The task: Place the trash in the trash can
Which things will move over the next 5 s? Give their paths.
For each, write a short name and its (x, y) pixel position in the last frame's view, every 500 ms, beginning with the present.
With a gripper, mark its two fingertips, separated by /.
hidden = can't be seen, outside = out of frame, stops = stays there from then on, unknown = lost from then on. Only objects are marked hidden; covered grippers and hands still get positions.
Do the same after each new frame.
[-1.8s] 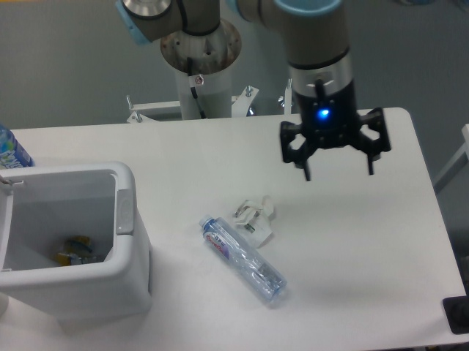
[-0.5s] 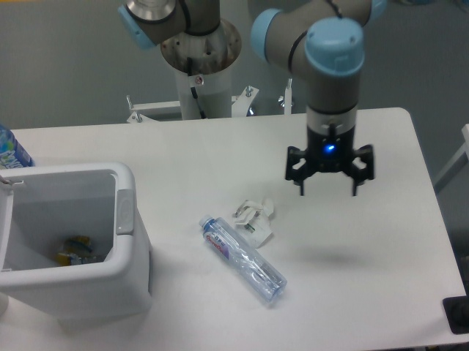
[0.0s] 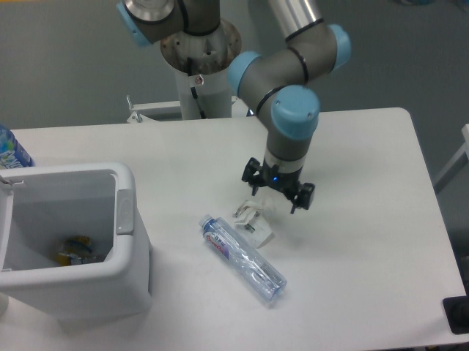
crumpled white wrapper: (255, 222) (255, 222) (258, 227) (271, 222) (291, 211) (217, 201) (144, 203) (84, 224) (77, 252) stops
gripper: (291, 208)/(256, 191) (270, 222)/(237, 204) (254, 218)/(249, 215) (260, 210)/(260, 210) (279, 197)/(279, 197) (209, 180)/(209, 180) (107, 181)/(107, 181) (100, 196)/(37, 171) (199, 201)/(138, 190) (326, 225)/(282, 241) (345, 257)/(306, 278)

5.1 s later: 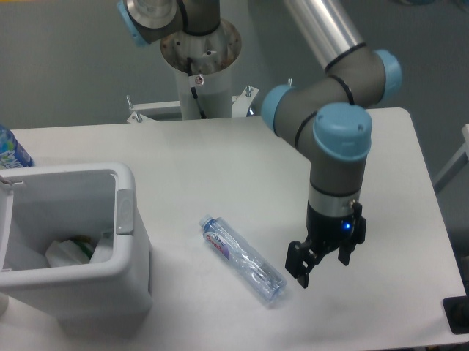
clear plastic bottle: (244, 260) (244, 260) (244, 260) (244, 260) (244, 257) (253, 248) (257, 249) (261, 249) (253, 246) (202, 228) (152, 211)
gripper: (343, 262)/(305, 283) (318, 280)/(282, 299) (302, 278)/(266, 295) (292, 278)/(257, 294) (285, 278)/(258, 291) (285, 278)/(261, 289) (286, 278)/(262, 289) (289, 279)/(266, 288) (299, 284)/(268, 290) (306, 271)/(266, 274) (214, 243)/(164, 239)

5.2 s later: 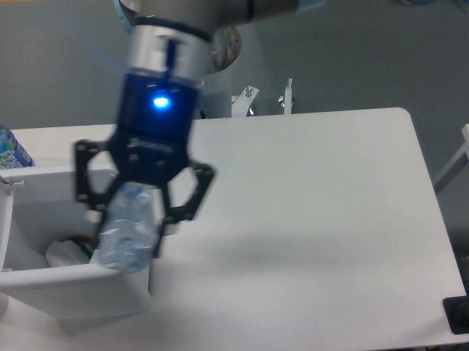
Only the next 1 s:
clear plastic bottle: (135, 205) (109, 216) (84, 227)
gripper: (157, 248)/(106, 240) (44, 270)/outside (76, 264)/(2, 241)

